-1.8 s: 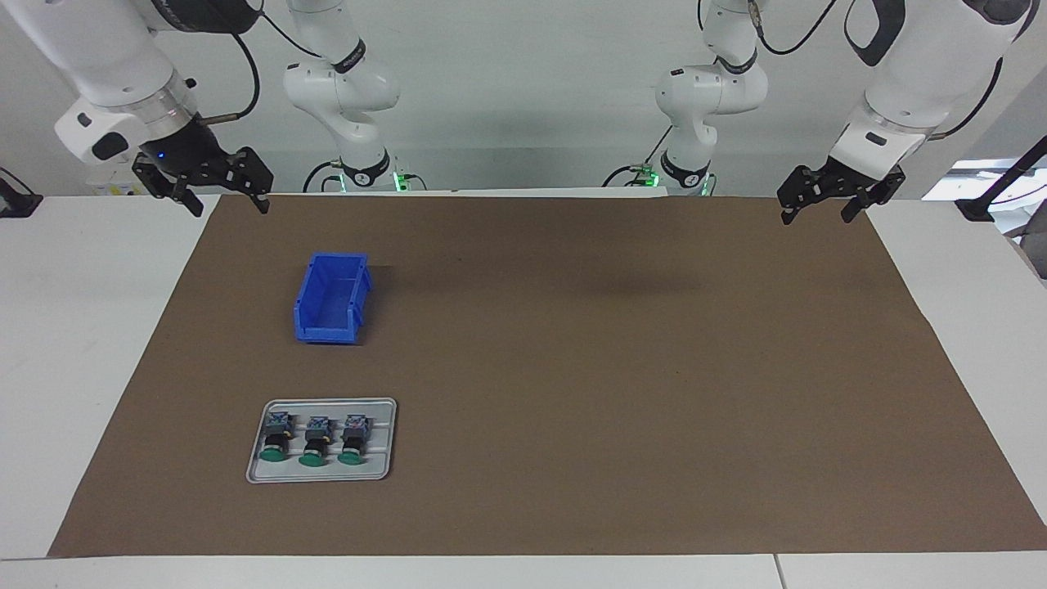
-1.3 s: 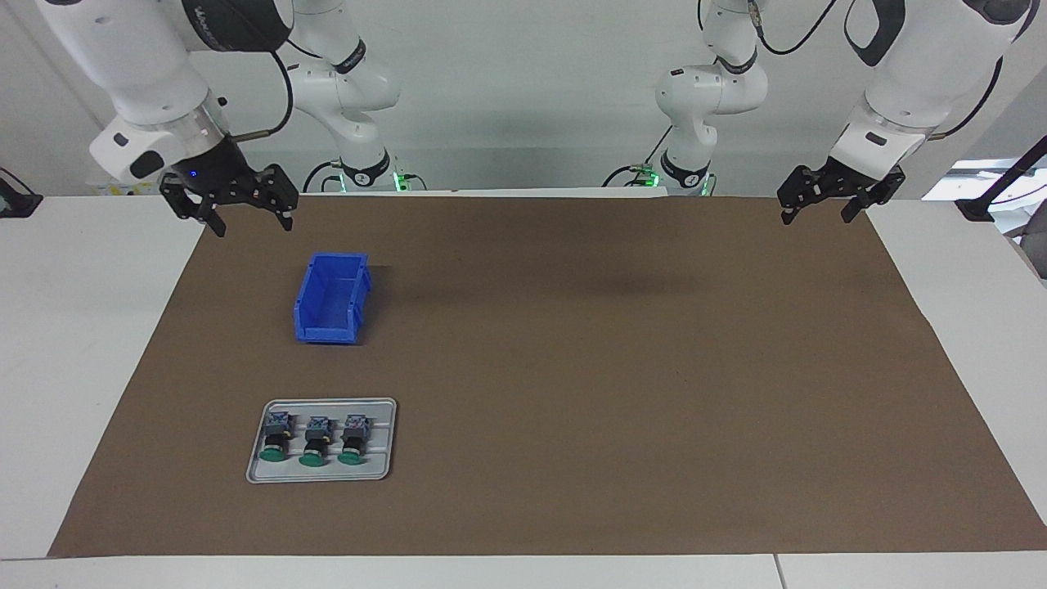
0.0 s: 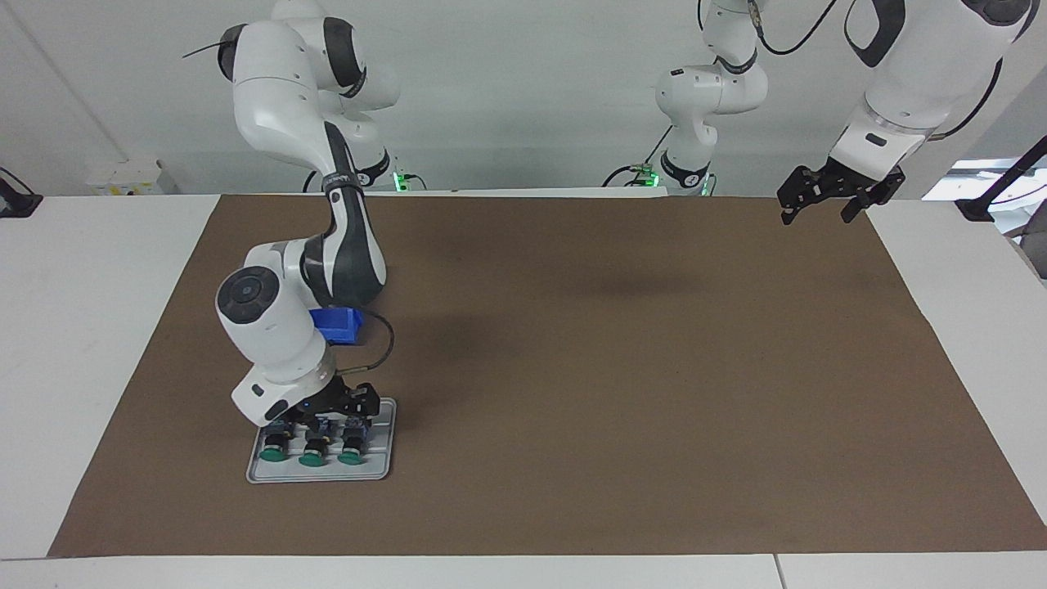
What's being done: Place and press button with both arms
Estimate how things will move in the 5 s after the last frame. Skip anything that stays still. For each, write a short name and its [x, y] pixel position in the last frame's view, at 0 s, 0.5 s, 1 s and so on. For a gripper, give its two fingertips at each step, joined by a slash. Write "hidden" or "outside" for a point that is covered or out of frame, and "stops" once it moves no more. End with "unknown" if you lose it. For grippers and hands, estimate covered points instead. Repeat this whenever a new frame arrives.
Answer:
green push button: [353, 438] [353, 438] [353, 438] [353, 438] [353, 438] [353, 438] [357, 435] [417, 404] [500, 361] [538, 338] [553, 328]
robot's right gripper: [323, 431]/[370, 426] [336, 439]/[380, 434] [336, 438]/[380, 432] [334, 438]/[378, 430] [330, 439]/[374, 431] [330, 436]/[372, 429] [343, 433]/[364, 429] [399, 400]/[421, 399] [509, 348]/[527, 357] [548, 319]/[563, 331] [550, 319]/[561, 334]

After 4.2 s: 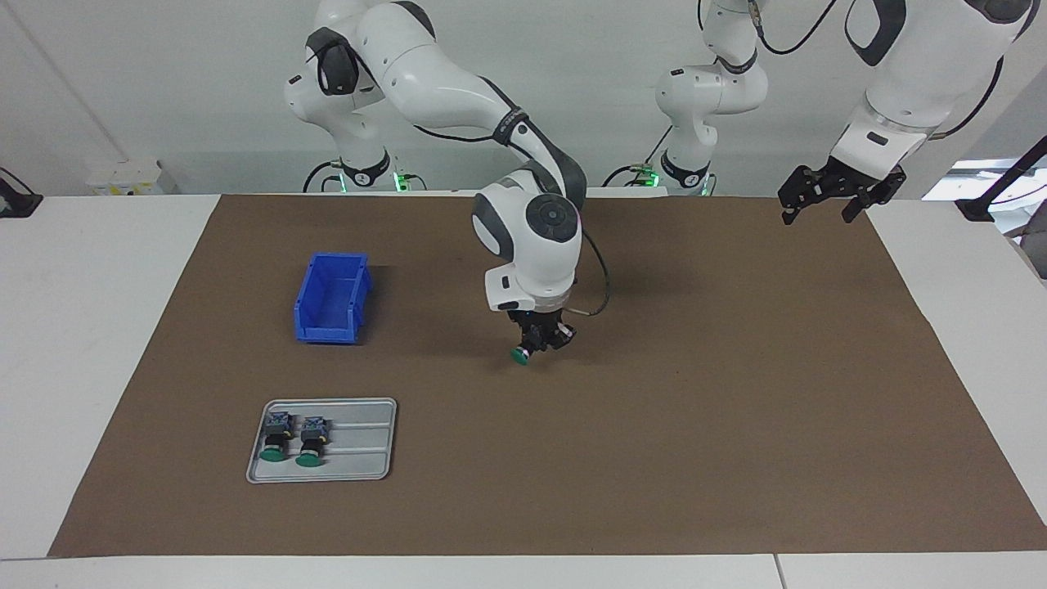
green push button: [528, 347] [544, 334] [555, 330] stops
robot's left gripper: [791, 219]/[846, 216] [791, 219]/[847, 216] [792, 219]/[847, 216] [792, 219]/[847, 216] [792, 219]/[847, 217] [792, 220]/[847, 216] [789, 221]/[843, 215] [740, 228]/[790, 217] [665, 257]/[698, 230] [611, 296]/[625, 259] [573, 326]/[577, 286]
robot's right gripper: [525, 337]/[542, 348] [552, 318]/[565, 331] [555, 324]/[563, 339] [562, 328]/[566, 345] [552, 314]/[565, 353] [394, 298]/[423, 336] [251, 263]/[296, 286] [213, 228]/[268, 239] [195, 219]/[251, 226] stops

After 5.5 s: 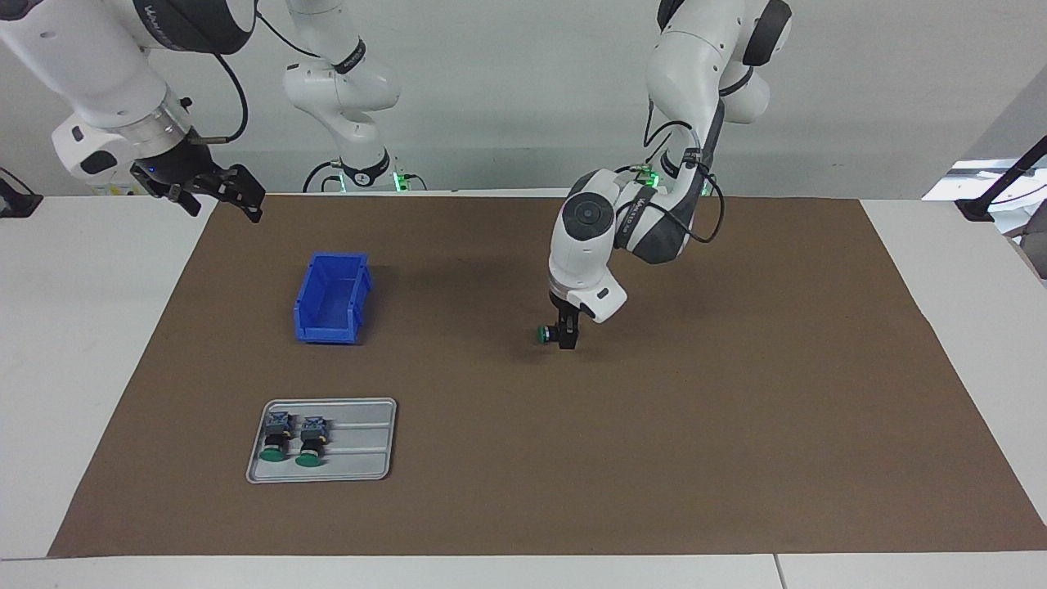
green push button: [558, 332] [558, 332] [559, 334] [560, 336] [579, 334] [590, 326] [596, 327] stops
robot's left gripper: [565, 344]/[565, 305] [560, 353]/[555, 314] [555, 352]/[552, 319] [554, 346]/[552, 329] [567, 350]/[565, 333] [588, 333]/[587, 316] stops

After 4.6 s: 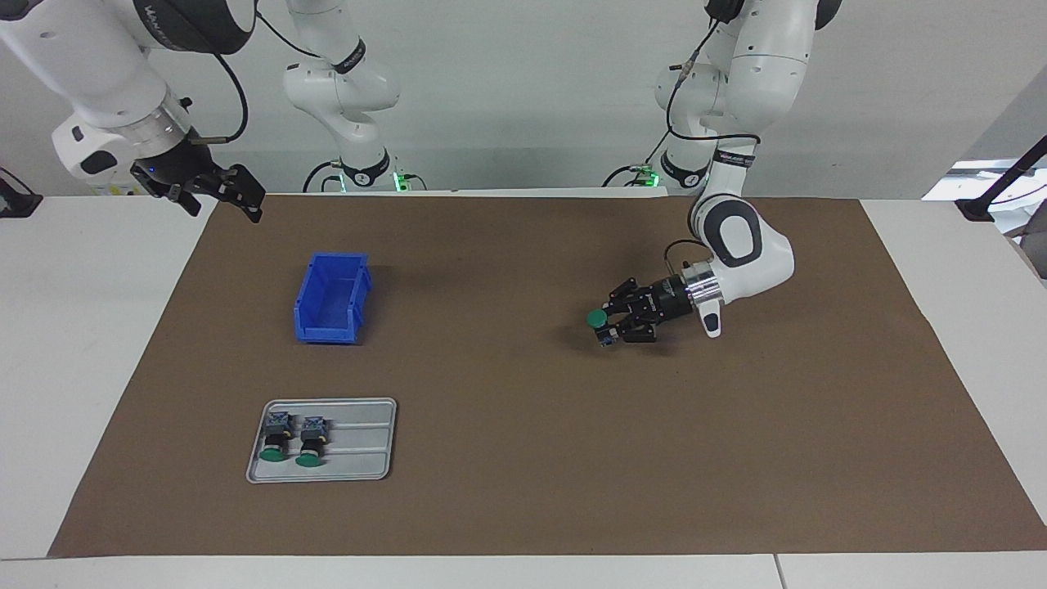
green push button: [602, 327] [598, 328] [594, 329] stops
robot's left gripper: [599, 336]/[595, 321] [595, 337]/[590, 322] [590, 337]/[585, 322] [588, 337]/[583, 322] [580, 337]/[576, 322] [578, 337]/[573, 323] [578, 338]/[573, 323] [583, 343]/[576, 322] [592, 349]/[580, 314] [599, 343]/[585, 309] [616, 325]/[608, 291]

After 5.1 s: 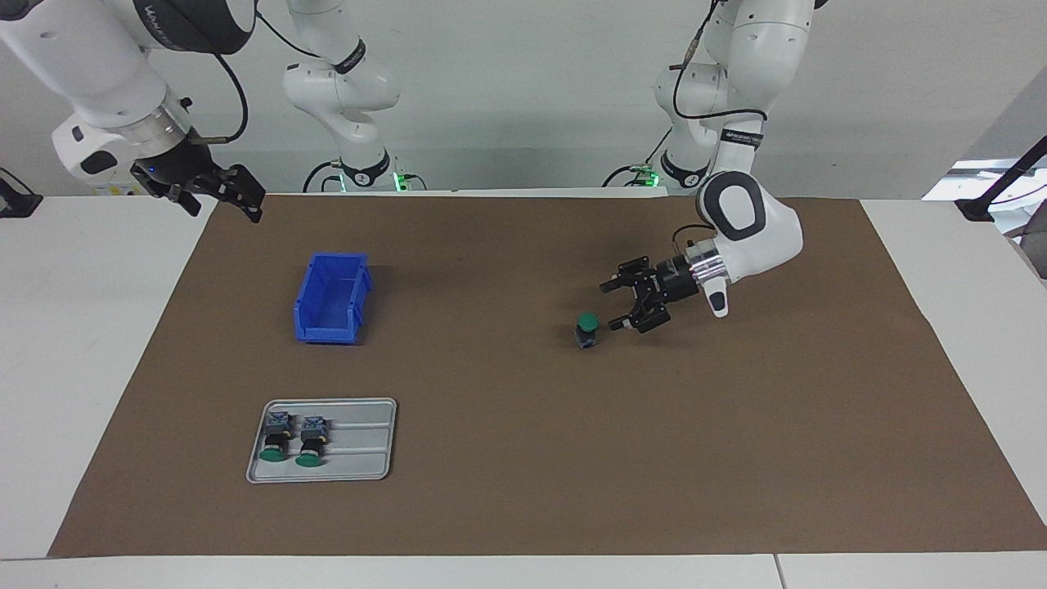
robot's left gripper: [621, 324]/[612, 290] [638, 317]/[637, 287] [658, 312]/[673, 287] [653, 306]/[682, 287] [623, 295]/[651, 285] [617, 306]/[620, 306] [600, 316]/[601, 315] [590, 321]/[591, 321] [587, 325]/[587, 324] [587, 326]/[588, 326] [599, 324]/[610, 321]

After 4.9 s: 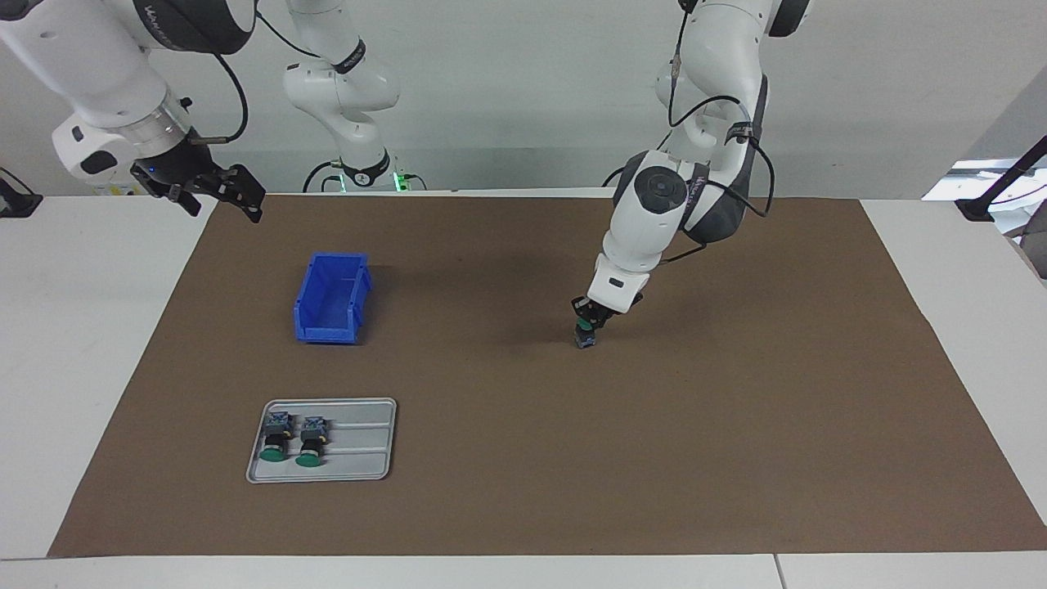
robot's left gripper: [595, 326]/[599, 325] [615, 314]/[651, 303] [703, 297]/[749, 289] [774, 252]/[823, 248] [796, 218]/[846, 212] [800, 216]/[849, 210] stops

